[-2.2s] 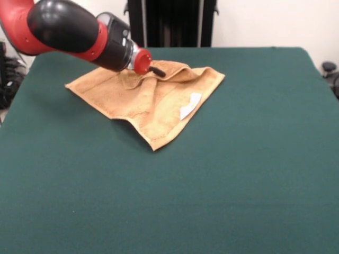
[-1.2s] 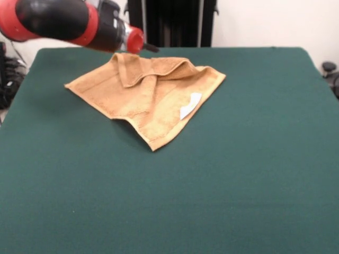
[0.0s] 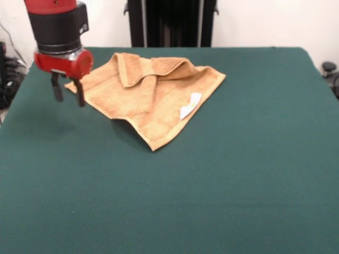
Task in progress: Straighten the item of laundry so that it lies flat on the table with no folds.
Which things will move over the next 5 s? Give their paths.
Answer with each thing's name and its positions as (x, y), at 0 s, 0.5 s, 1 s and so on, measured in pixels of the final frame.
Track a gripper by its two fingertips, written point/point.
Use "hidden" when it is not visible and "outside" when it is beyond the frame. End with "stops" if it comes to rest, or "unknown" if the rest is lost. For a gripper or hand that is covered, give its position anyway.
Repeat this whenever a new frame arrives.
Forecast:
gripper: (81, 104)/(65, 100) (81, 91)/(67, 86) (116, 78)/(104, 72) (126, 86)/(115, 81) (128, 89)/(118, 83) (128, 89)/(118, 83) (129, 88)/(118, 82) (140, 77)/(129, 71) (144, 72)/(134, 66) (139, 69)/(139, 69) (140, 68)/(140, 68)

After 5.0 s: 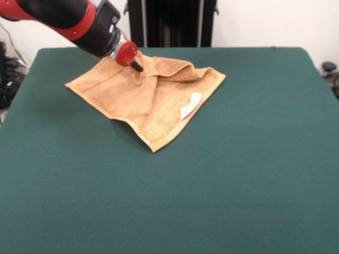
orange towel: (147, 92) (146, 90) (147, 90) (145, 93) (146, 92) (147, 90) (148, 89) (148, 87) (148, 86) stops
gripper: (140, 68)/(140, 68) (139, 43)/(139, 43) (109, 49)/(109, 49) (94, 70)/(94, 70) (110, 68)/(110, 68) (130, 58)/(130, 58) (139, 58)/(139, 58) (148, 50)/(148, 50) (156, 40)/(156, 40) (162, 39)/(162, 39) (164, 38)/(164, 38)

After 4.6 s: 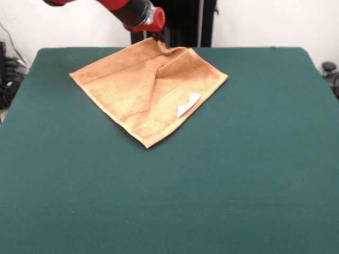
gripper: (163, 39)/(163, 39) (164, 38)/(164, 38) (161, 33)/(161, 33) (153, 25)/(153, 25) (155, 24)/(150, 24) (158, 24)/(147, 23) (157, 26)/(145, 25) (144, 54)/(131, 52) (135, 64)/(123, 60) (132, 66)/(121, 60) (153, 67)/(144, 60)

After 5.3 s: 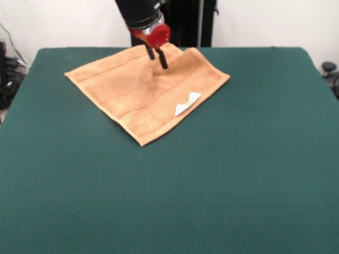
gripper: (163, 65)/(154, 58) (170, 66)/(162, 59) (180, 78)/(173, 71) (190, 80)/(183, 73) (190, 80)/(183, 74) (191, 79)/(183, 74) (193, 79)/(185, 74) (194, 78)/(186, 74) (195, 75)/(186, 73) (195, 72)/(187, 73) (198, 73)/(190, 74)

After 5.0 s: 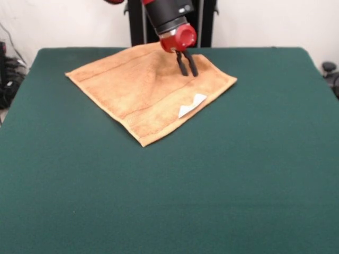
orange towel: (149, 86) (174, 95) (188, 101) (192, 103) (192, 103) (192, 103) (191, 103) (190, 104) (175, 108) (154, 113) (131, 118)
gripper: (196, 73)/(189, 73) (222, 81)/(214, 84) (244, 92)/(236, 95) (249, 95)/(240, 98) (251, 96)/(241, 100) (256, 96)/(242, 100) (256, 97)/(240, 101) (255, 99)/(238, 102) (250, 102)/(233, 105) (214, 121)/(196, 122) (166, 138)/(149, 137)

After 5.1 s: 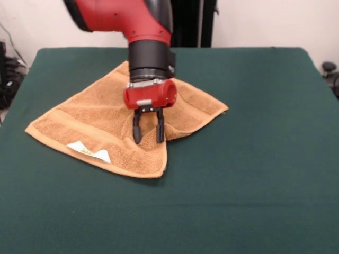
orange towel: (126, 119) (125, 120) (124, 123) (124, 127) (126, 129) (129, 131) (133, 132) (135, 132) (141, 132) stops
gripper: (158, 140)/(141, 140) (158, 137)/(142, 142) (156, 138)/(142, 144) (160, 143)/(148, 149) (168, 149)/(158, 155) (171, 151)/(162, 156) (177, 151)/(168, 157) (178, 152)/(170, 157) (185, 151)/(178, 156) (209, 141)/(200, 147) (236, 124)/(226, 130)

